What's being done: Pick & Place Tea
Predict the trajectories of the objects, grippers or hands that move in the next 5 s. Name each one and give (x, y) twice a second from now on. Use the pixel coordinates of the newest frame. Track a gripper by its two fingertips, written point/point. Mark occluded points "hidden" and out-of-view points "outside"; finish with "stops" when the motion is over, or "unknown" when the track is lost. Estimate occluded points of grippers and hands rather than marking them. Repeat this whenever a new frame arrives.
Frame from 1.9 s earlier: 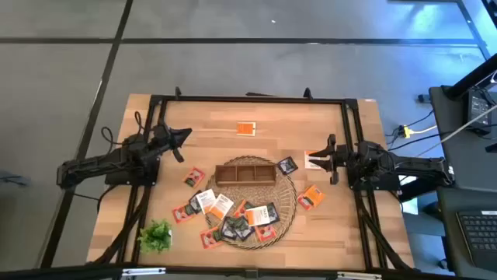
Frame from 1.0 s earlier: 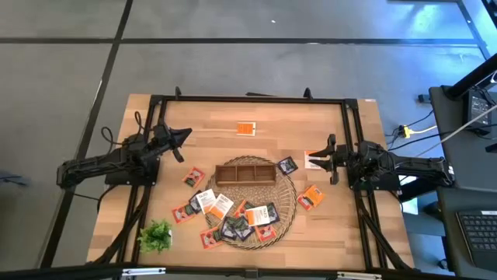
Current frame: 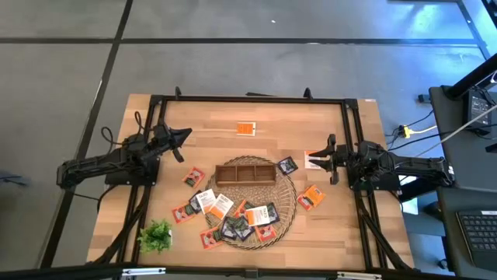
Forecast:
robot's left gripper: (192, 130)/(192, 130) (192, 130)/(192, 130) (192, 130)/(192, 130) (192, 130)/(192, 130) (192, 130)/(192, 130) (192, 130)/(192, 130) (192, 130)/(192, 130) (192, 129)/(192, 131) (195, 137)/(195, 143) (205, 152)/(205, 157) (206, 175)/(208, 179)
robot's right gripper: (309, 160)/(309, 155) (309, 160)/(309, 155) (309, 160)/(309, 155) (309, 158)/(309, 154) (309, 156)/(309, 152) (309, 158)/(309, 153) (309, 156)/(310, 146) stops

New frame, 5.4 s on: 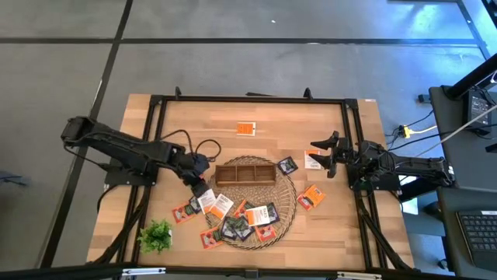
robot's left gripper: (203, 188)/(205, 191) (201, 190)/(204, 193) (203, 185)/(205, 188) (202, 186)/(204, 188) (202, 186)/(204, 188) (202, 186)/(204, 188) (203, 189)/(205, 190) (204, 190)/(206, 192) (205, 196)/(207, 197) (205, 197)/(206, 198) (208, 201)/(208, 201)

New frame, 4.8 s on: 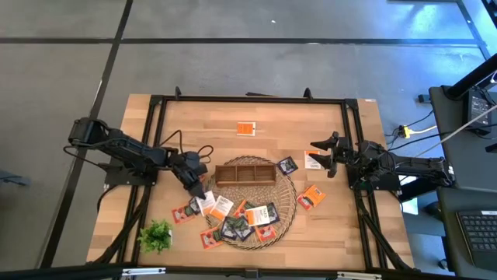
white and orange tea packet: (207, 203) (212, 201) (228, 187) (231, 175) (228, 174) (226, 173) (226, 172) stops
robot's left gripper: (205, 199)/(206, 199) (211, 197)/(211, 197) (225, 182)/(225, 182) (228, 173)/(228, 173) (226, 171)/(226, 171) (226, 171)/(226, 171) (226, 169)/(226, 169) (225, 163)/(226, 168) (233, 152)/(234, 157) (245, 161)/(245, 167) (243, 163)/(243, 169)

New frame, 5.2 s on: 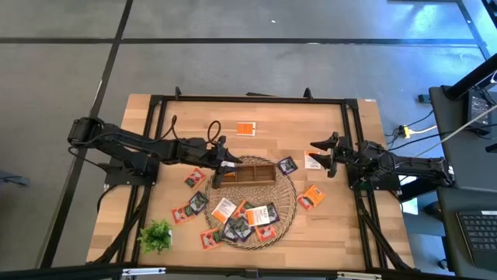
robot's left gripper: (243, 164)/(243, 169) (240, 150)/(241, 154) (239, 139)/(240, 140) (236, 129)/(237, 129) (236, 128)/(236, 128) (244, 126)/(244, 126) (242, 128)/(242, 128) (238, 128)/(238, 128) (239, 131)/(239, 131) stops
robot's right gripper: (309, 154)/(310, 144) (309, 153)/(310, 144) (311, 147)/(312, 139) (308, 145)/(311, 137) (298, 136)/(303, 129) (274, 125)/(280, 119) (262, 127)/(269, 122) (252, 126)/(258, 122) (251, 126)/(258, 122) (251, 127)/(258, 123) (249, 131)/(256, 127)

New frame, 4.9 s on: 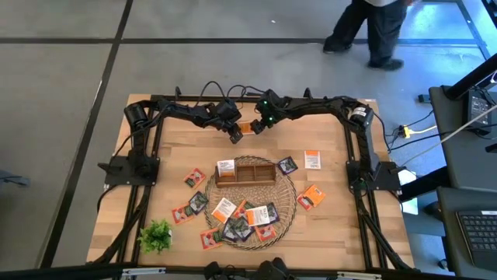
white and orange tea packet: (245, 128) (245, 128) (245, 128) (246, 127) (247, 128) (251, 142) (242, 166) (235, 178) (234, 185) (230, 185) (229, 184)
robot's left gripper: (240, 133)/(240, 133) (239, 133)/(239, 133) (240, 133)/(240, 133) (239, 131)/(239, 131) (238, 117)/(238, 117) (239, 142)/(239, 142) (234, 156)/(234, 156) (231, 169)/(230, 170) (231, 175)/(228, 178) (229, 179)/(226, 182) (230, 180)/(228, 182)
robot's right gripper: (251, 131)/(257, 127) (248, 132)/(253, 129) (250, 129)/(252, 128) (252, 130)/(252, 129) (254, 123)/(254, 123) (256, 149)/(255, 149) (246, 161)/(246, 161) (238, 174)/(238, 173) (236, 181)/(236, 181) (233, 181)/(233, 181) (232, 179)/(232, 179)

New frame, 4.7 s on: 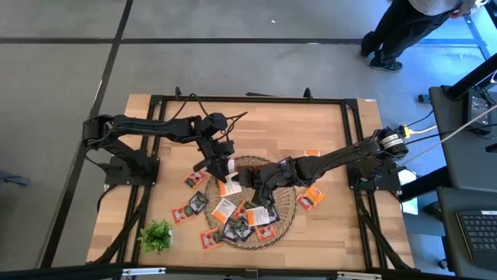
white and orange tea packet: (229, 184) (228, 184) (229, 178) (238, 166) (240, 153) (238, 149) (238, 149) (238, 152) (238, 150) (235, 154) (229, 166)
robot's left gripper: (229, 181)/(226, 183) (229, 181)/(228, 181) (227, 180)/(227, 180) (241, 160)/(241, 160) (235, 146)/(235, 146) (234, 149)/(234, 149) (235, 149)/(235, 149) (235, 151)/(235, 151) (233, 149)/(233, 151) (217, 140)/(218, 147) (214, 138)/(215, 144)
robot's right gripper: (232, 179)/(232, 179) (232, 179)/(232, 179) (238, 180)/(234, 177) (255, 164)/(254, 155) (246, 147)/(246, 139) (239, 146)/(240, 139) (241, 151)/(241, 146) (241, 149)/(241, 148) (241, 147)/(241, 146) (241, 151)/(241, 150) (230, 164)/(230, 164)

